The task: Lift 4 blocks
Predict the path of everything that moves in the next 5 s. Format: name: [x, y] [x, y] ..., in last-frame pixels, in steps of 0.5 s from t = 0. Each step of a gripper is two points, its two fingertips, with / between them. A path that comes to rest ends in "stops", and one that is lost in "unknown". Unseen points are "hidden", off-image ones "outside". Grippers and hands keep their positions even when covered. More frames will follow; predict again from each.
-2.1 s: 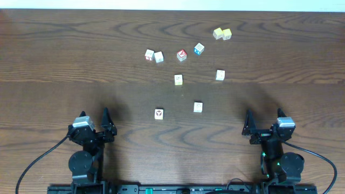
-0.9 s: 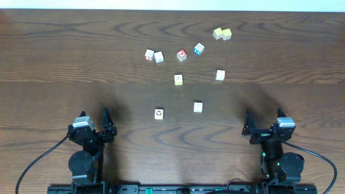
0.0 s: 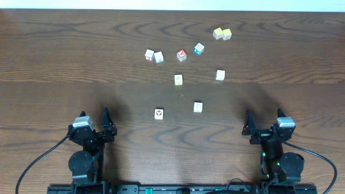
robot's left gripper: [85, 113]/[105, 109] [85, 113]/[105, 109] [102, 110]/[118, 109] [108, 104]/[127, 113] [104, 96]/[124, 96] [123, 110]/[138, 104] [126, 116]/[147, 114] [133, 109]/[153, 106] [145, 110]/[163, 109] [152, 115]/[168, 115] [151, 113]/[167, 113]
robot's right gripper: [248, 110]/[277, 109] [248, 110]/[277, 109] [243, 111]/[268, 108] [243, 118]/[266, 102] [238, 111]/[264, 98] [220, 106]/[229, 89] [222, 105]/[241, 105] [225, 98]/[247, 96] [226, 95]/[248, 93] stops

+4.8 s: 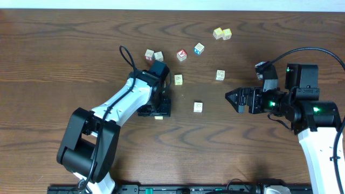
white block with round red picture: [159, 114] hidden hidden [158, 114] [156, 114] [156, 115] [154, 114] [152, 114] stops
robot's left gripper: [150, 114]/[167, 115] [150, 116]/[166, 116] [151, 116]/[164, 117] [152, 116]/[164, 116] [155, 116]/[162, 116] [154, 116]/[161, 117] [148, 116]/[155, 116] [146, 113]/[156, 114] [138, 104]/[151, 104] [106, 101]/[125, 94] [94, 110]/[115, 101]
robot's right gripper: [226, 95]/[248, 93] [226, 96]/[249, 94] [227, 96]/[249, 94] [227, 96]/[249, 94] [225, 96]/[247, 95] [223, 96]/[244, 98] [218, 98]/[239, 101] [206, 99]/[229, 100] [203, 100]/[227, 100] [194, 100]/[218, 100] [195, 106]/[215, 107]

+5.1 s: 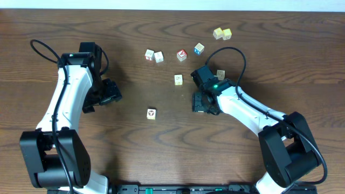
white block with faint markings: [199, 107] [201, 107] hidden hidden hidden hidden hidden hidden hidden hidden [209, 108]
robot's right gripper: [197, 105]/[213, 106] [197, 104]/[210, 104] [200, 106]/[209, 107] [201, 106]/[207, 107] [201, 106]/[207, 106] [202, 109]/[209, 109] [206, 108]/[212, 108] [204, 108]/[214, 109] [202, 101]/[215, 101] [208, 72]/[233, 74] [209, 63]/[233, 65]

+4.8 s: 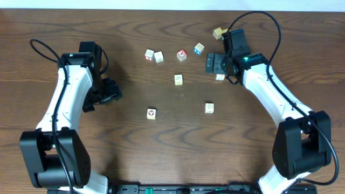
white block with faint markings: [220, 75] hidden hidden hidden hidden hidden [234, 100] [229, 104] [224, 109] stops
robot's right gripper: [209, 63]/[234, 65] [209, 70]/[230, 72] [214, 73]/[227, 74] [217, 73]/[225, 74] [221, 77]/[228, 77] [233, 82]/[240, 83] [229, 106]/[236, 107] [223, 110]/[231, 111] [219, 107]/[227, 108] [218, 105]/[225, 106] [216, 106]/[223, 107]

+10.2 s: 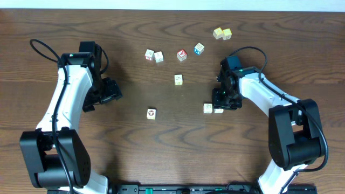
robot's left gripper: [94, 109]/[115, 100] [94, 109]/[115, 100] [94, 109]/[115, 100] [93, 109]/[116, 99] [105, 106]/[128, 97] [129, 102]/[151, 100] [137, 112]/[158, 114] [139, 111]/[159, 113] [141, 110]/[161, 113] [143, 111]/[161, 114] [142, 114]/[159, 117]
robot's right gripper: [213, 107]/[222, 107] [214, 107]/[223, 108] [214, 107]/[225, 108] [219, 98]/[239, 101] [251, 84]/[277, 91] stops

